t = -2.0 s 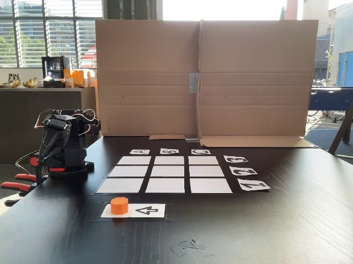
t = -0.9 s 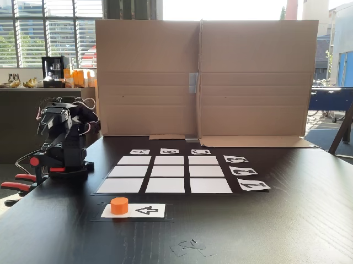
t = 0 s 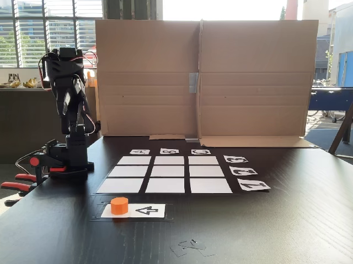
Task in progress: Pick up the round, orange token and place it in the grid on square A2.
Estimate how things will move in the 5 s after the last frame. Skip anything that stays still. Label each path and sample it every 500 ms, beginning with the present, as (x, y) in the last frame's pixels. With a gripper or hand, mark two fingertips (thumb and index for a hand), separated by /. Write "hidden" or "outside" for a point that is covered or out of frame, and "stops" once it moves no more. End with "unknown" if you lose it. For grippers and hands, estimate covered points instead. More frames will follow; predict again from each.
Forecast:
round orange token: (120, 206) (120, 206) (120, 206) (120, 206) (120, 206) (119, 206) (113, 195) (112, 177) (116, 158) (120, 139) (126, 145)
gripper: (73, 133)/(65, 124) (93, 162)/(86, 163) (107, 178)/(98, 189) (122, 189)/(116, 203) (123, 199)/(115, 216) (118, 208)/(113, 216) (111, 207)/(111, 212) (102, 178)/(107, 178) (110, 151)/(119, 150) (114, 147)/(122, 145) (123, 150)/(128, 148)

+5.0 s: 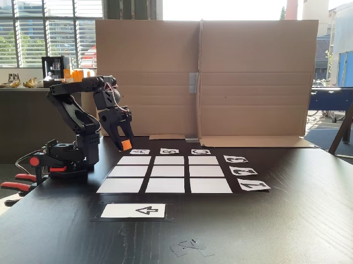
round orange token: (126, 145) (130, 160) (123, 168) stops
gripper: (123, 150)/(128, 148) (128, 165)/(132, 163) (120, 175)/(124, 172) (119, 177)/(127, 173) (122, 177)/(136, 169) (156, 164)/(180, 152) (156, 129)/(177, 104) (70, 102)/(70, 101) (22, 120)/(22, 120) (18, 148)/(18, 148) (22, 152)/(22, 152)

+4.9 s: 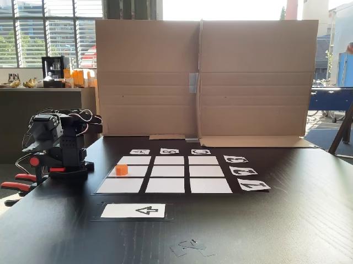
human hand on the left: outside outside outside outside outside (333, 56)/(329, 61) outside (323, 73)/(321, 79) (344, 74)/(341, 80) (352, 71)/(352, 77) outside
human hand on the right: (348, 48)/(346, 52) outside outside (313, 64)/(313, 75) outside outside outside outside outside outside outside

